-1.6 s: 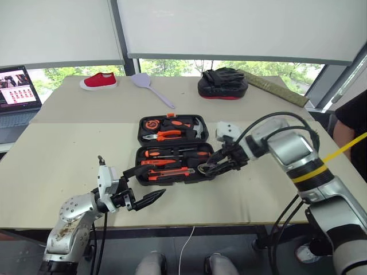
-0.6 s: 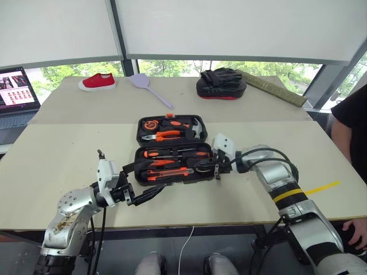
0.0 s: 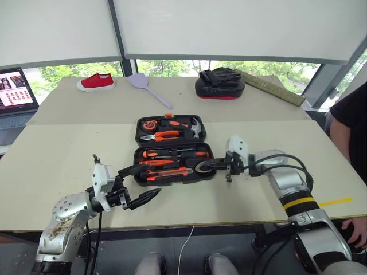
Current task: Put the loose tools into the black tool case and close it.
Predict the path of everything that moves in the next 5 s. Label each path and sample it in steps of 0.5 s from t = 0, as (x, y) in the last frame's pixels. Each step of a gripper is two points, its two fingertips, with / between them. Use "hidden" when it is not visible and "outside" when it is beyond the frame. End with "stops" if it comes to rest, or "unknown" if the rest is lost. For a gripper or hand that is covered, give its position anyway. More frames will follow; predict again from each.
black tool case: (174, 151) (174, 151) (174, 151) (174, 150) (174, 151) (175, 160) (176, 169) (176, 169) (175, 169) (175, 168) (175, 165)
roll of black tape: (204, 167) (205, 167) (206, 167) (206, 167) (206, 168) (210, 181) (211, 192) (210, 192) (210, 191) (210, 190) (211, 186)
left gripper: (151, 166)/(161, 188) (127, 165)/(136, 180) (103, 165)/(110, 171) (112, 153)/(114, 155) (138, 146)/(139, 148) (141, 154)/(142, 155) (135, 162)/(136, 163) (121, 161)/(122, 163) (137, 147)/(137, 149) (141, 141)/(141, 143) (136, 141)/(136, 143)
right gripper: (203, 163)/(204, 165) (218, 163)/(218, 165) (233, 163)/(233, 164) (228, 151)/(228, 152) (208, 143)/(208, 145) (207, 149)/(207, 151) (213, 158)/(212, 161) (226, 155)/(221, 161) (209, 149)/(207, 152) (204, 146)/(204, 148) (205, 143)/(205, 145)

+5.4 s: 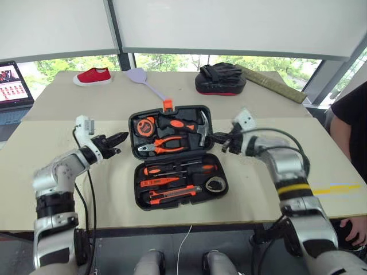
black tool case: (175, 157) (176, 160) (175, 159) (175, 156) (177, 168) (178, 185) (179, 195) (178, 194) (177, 184) (175, 173) (175, 173)
roll of black tape: (216, 184) (214, 189) (213, 186) (213, 183) (214, 197) hidden hidden hidden hidden hidden hidden
left gripper: (127, 132)/(128, 134) (128, 142)/(129, 144) (138, 144)/(139, 146) (135, 142)/(136, 144) (130, 154)/(131, 157) (131, 158)/(132, 161) (134, 154)/(135, 156) (141, 153)/(142, 155) (139, 149)/(140, 150) (136, 144)/(138, 146) (163, 151)/(163, 154)
right gripper: (208, 135)/(208, 136) (211, 142)/(211, 144) (209, 142)/(209, 143) (210, 143)/(210, 144) (218, 151)/(218, 154) (224, 185)/(222, 188) (226, 219)/(226, 221) (217, 220)/(217, 222) (220, 194)/(220, 195) (222, 167)/(222, 168) (212, 179)/(211, 180)

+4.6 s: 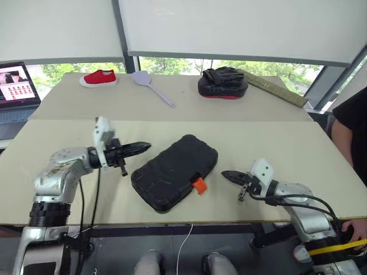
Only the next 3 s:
left gripper: (150, 143)/(151, 146) (166, 154)/(166, 156) (181, 164)/(181, 166) (181, 163)/(181, 165) (181, 164)/(181, 166) (181, 167)/(181, 169) (170, 173)/(172, 174)
right gripper: (221, 172)/(221, 174) (209, 180)/(209, 182) (197, 189)/(197, 191) (194, 190)/(194, 191) (198, 186)/(198, 188) (204, 181)/(202, 184) (220, 178)/(216, 187)

